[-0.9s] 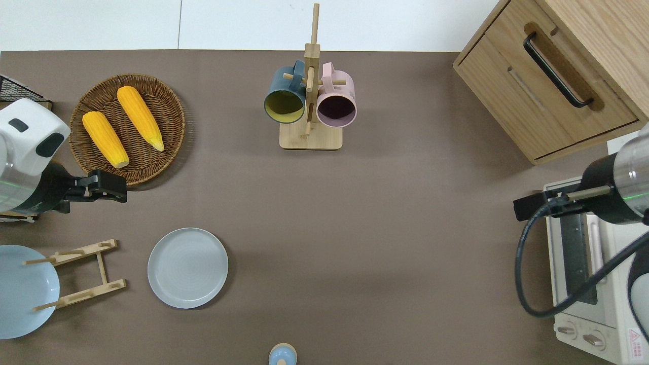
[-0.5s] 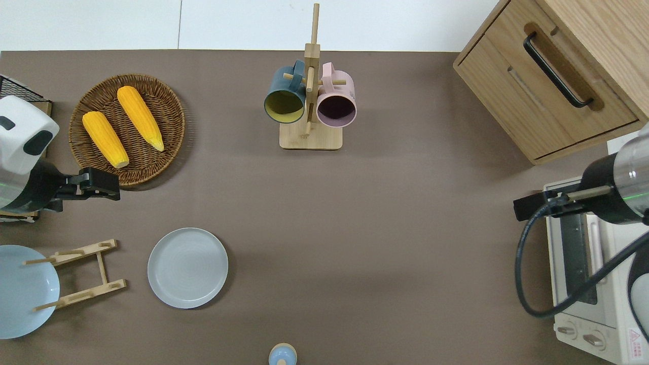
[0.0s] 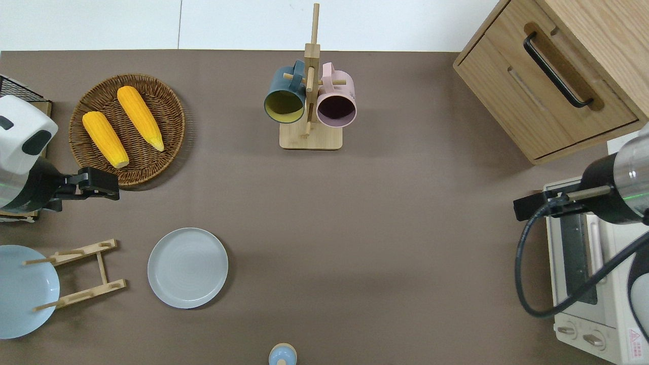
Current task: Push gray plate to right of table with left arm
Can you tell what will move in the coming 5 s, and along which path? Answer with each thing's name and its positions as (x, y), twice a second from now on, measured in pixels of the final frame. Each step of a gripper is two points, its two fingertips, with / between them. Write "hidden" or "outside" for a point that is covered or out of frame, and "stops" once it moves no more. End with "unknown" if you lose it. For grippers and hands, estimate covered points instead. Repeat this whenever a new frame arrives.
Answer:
left gripper: (118, 179)/(119, 196) (118, 179)/(119, 196) (97, 187)/(99, 202) (95, 194)/(97, 210) (129, 215)/(129, 229) (164, 261)/(164, 270) (166, 262)/(166, 271) (161, 261)/(161, 270) (163, 259)/(163, 269) (164, 258)/(164, 268) (168, 255)/(169, 265)

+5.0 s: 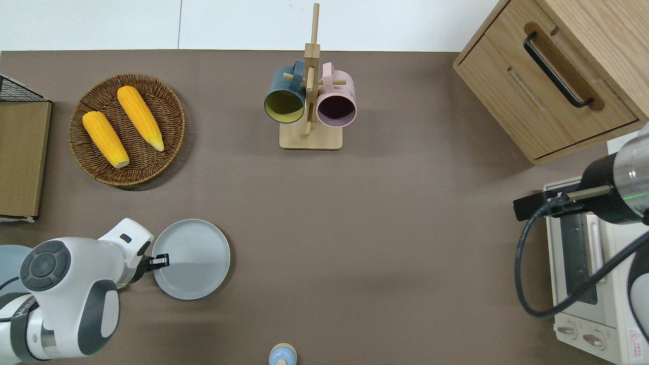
gray plate: (191, 260) (224, 250) (261, 247) (306, 242) (327, 240) (362, 243) stops
left gripper: (168, 255)/(169, 265) (204, 246)/(206, 255) (245, 244)/(248, 253) (294, 241)/(297, 250) (316, 241)/(321, 249) (351, 246)/(357, 252) (356, 248)/(362, 254) (356, 242)/(362, 249) (315, 220)/(318, 235) (292, 212)/(294, 229) (152, 189)/(151, 207)

